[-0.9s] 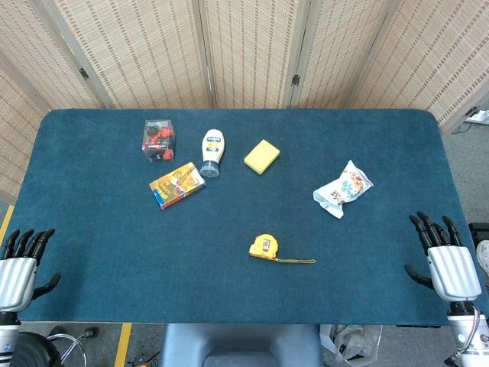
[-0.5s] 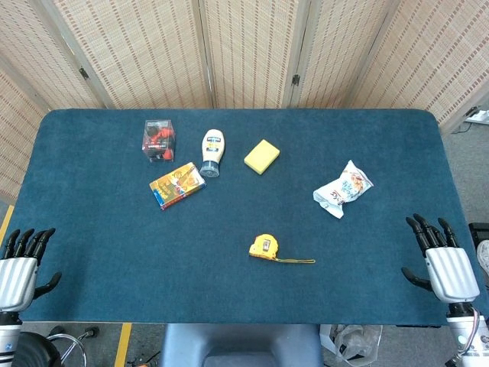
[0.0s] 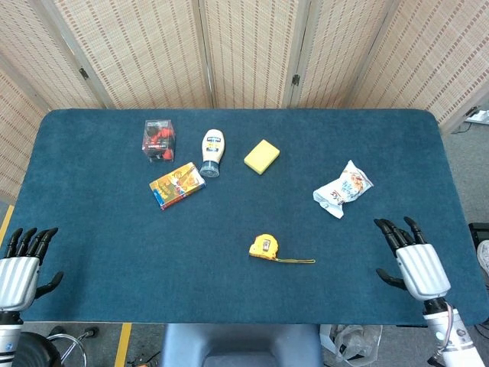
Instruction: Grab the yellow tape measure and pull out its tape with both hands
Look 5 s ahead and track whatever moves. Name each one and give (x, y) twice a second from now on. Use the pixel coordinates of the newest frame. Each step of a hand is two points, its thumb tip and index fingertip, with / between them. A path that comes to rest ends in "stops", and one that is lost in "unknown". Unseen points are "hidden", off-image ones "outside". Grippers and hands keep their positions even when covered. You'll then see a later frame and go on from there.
yellow tape measure: (265, 248) (265, 248) (265, 248) (264, 248) (263, 244) (262, 242) (262, 242) (260, 239) (260, 221) (238, 210) (212, 210)
left robot hand: (62, 273)/(57, 229) (61, 272)/(56, 229) (56, 274)/(50, 231) (56, 274)/(50, 231) (55, 274)/(49, 231) (54, 274)/(48, 231) (52, 275)/(47, 231) (62, 264)/(60, 221) (100, 244)/(101, 198) (137, 229)/(133, 180) (159, 224)/(148, 175)
right robot hand: (377, 270)/(375, 220) (335, 267)/(324, 219) (280, 261)/(262, 219) (267, 260)/(246, 220) (266, 254)/(247, 216) (263, 251)/(247, 220) (262, 251)/(249, 227) (261, 248)/(249, 226) (261, 232)/(251, 207) (241, 222)/(231, 195) (215, 222)/(205, 195)

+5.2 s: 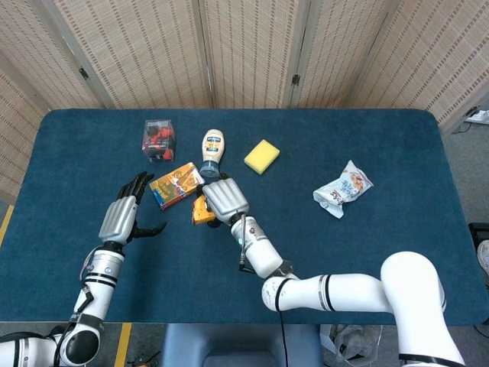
yellow tape measure: (205, 210) (196, 205) (190, 204) (188, 205) (187, 204) (188, 202) (191, 200) (194, 196) (197, 194) (208, 190) (234, 185)
left robot hand: (165, 223)/(153, 175) (177, 222)/(164, 174) (182, 220)/(169, 173) (182, 219)/(169, 173) (181, 217)/(168, 172) (178, 214)/(165, 171) (171, 208)/(160, 171) (168, 205)/(167, 185) (164, 202)/(167, 194) (158, 198)/(161, 193) (143, 196)/(146, 191)
right robot hand: (207, 222)/(198, 196) (199, 219)/(192, 190) (192, 219)/(186, 190) (190, 218)/(185, 190) (190, 218)/(184, 189) (190, 217)/(185, 188) (193, 215)/(188, 185) (196, 211)/(191, 182) (199, 208)/(194, 179) (209, 205)/(205, 176) (234, 199)/(231, 170)

